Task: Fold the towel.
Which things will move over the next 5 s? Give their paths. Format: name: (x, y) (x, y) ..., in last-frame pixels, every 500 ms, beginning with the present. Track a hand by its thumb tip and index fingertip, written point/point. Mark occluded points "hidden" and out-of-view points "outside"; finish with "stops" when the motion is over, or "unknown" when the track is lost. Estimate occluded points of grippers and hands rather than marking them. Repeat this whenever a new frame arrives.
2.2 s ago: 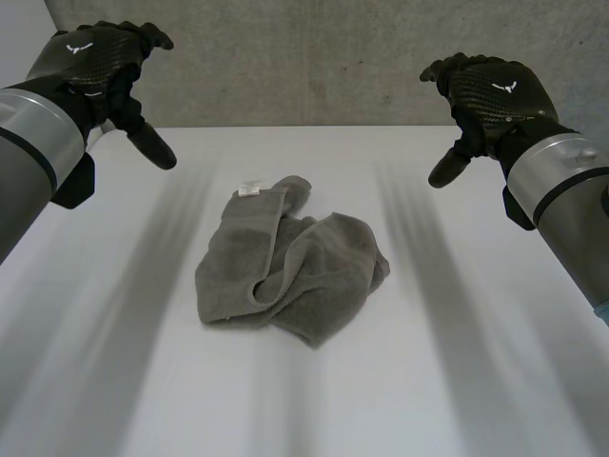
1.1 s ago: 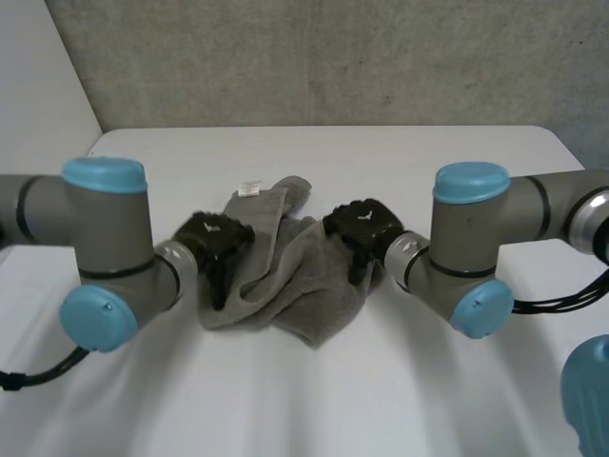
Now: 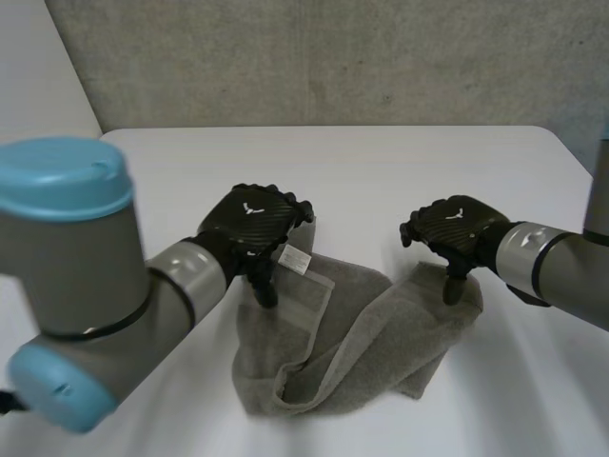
gray towel: (343, 328) (343, 328) (343, 328) (340, 326) (337, 324) (327, 294) (288, 156) (261, 60) (284, 129) (306, 198) (320, 240)
left robot hand: (270, 304)/(310, 217) (270, 330)/(321, 270) (281, 332)/(334, 284) (248, 324)/(295, 269) (216, 315)/(257, 255) (190, 308)/(226, 244) outside outside outside outside (213, 308)/(258, 250)
right robot hand: (450, 301)/(405, 243) (437, 311)/(397, 261) (438, 311)/(402, 264) (444, 301)/(406, 255) (451, 291)/(410, 246) (456, 283)/(414, 239) outside outside outside outside (442, 301)/(414, 260)

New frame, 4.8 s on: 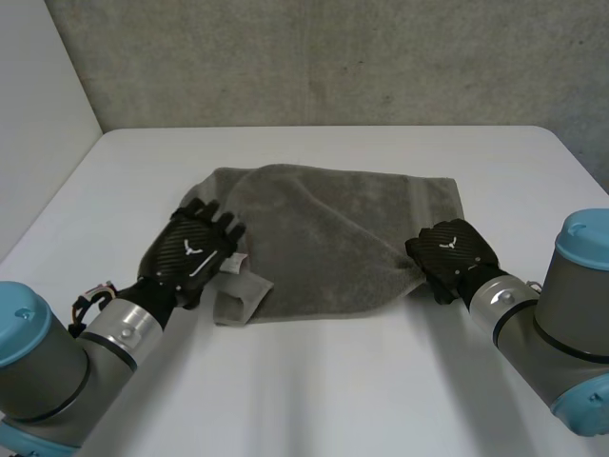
gray towel: (320, 240) (320, 240) (320, 240) (325, 233) (335, 202) (329, 183) (324, 165) (324, 226) (334, 253) (334, 243) (334, 247)
left robot hand: (191, 305)/(242, 228) (246, 314)/(282, 282) (253, 307)/(274, 290) (206, 265)/(226, 239) (97, 205)/(119, 160) (137, 189)/(154, 151) (176, 173)/(189, 142) (123, 241)/(146, 196) (155, 250)/(181, 207) (183, 220)/(204, 176) (161, 228)/(177, 145)
right robot hand: (442, 300)/(415, 259) (441, 303)/(413, 262) (441, 307)/(413, 266) (466, 268)/(442, 228) (545, 166)/(520, 128) (512, 177)/(491, 140) (480, 189)/(462, 152) (520, 269)/(486, 227) (494, 236)/(464, 204) (474, 209)/(450, 168) (495, 227)/(473, 162)

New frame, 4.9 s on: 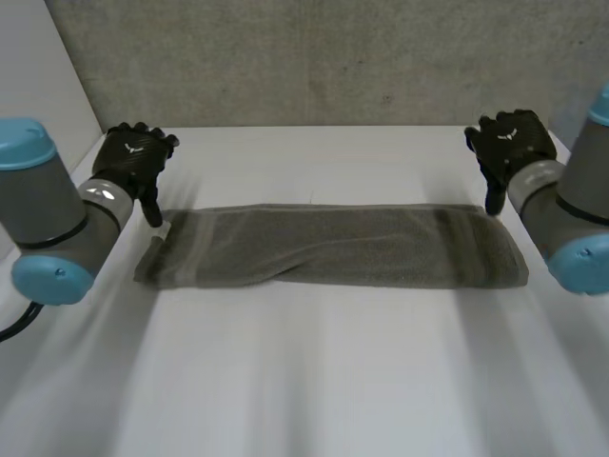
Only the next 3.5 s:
gray towel: (334, 247) (334, 247) (340, 253) (345, 260) stops
left robot hand: (156, 224)/(176, 143) (180, 246)/(182, 155) (181, 249)/(183, 157) (182, 252)/(185, 159) (200, 255)/(210, 160) (223, 259)/(241, 161) (212, 204)/(217, 97) (240, 242)/(252, 142)
right robot hand: (492, 211)/(470, 143) (505, 288)/(485, 238) (420, 278)/(394, 233) (334, 269)/(303, 228) (371, 262)/(345, 219) (440, 255)/(422, 210) (294, 294)/(255, 235) (455, 308)/(432, 238)

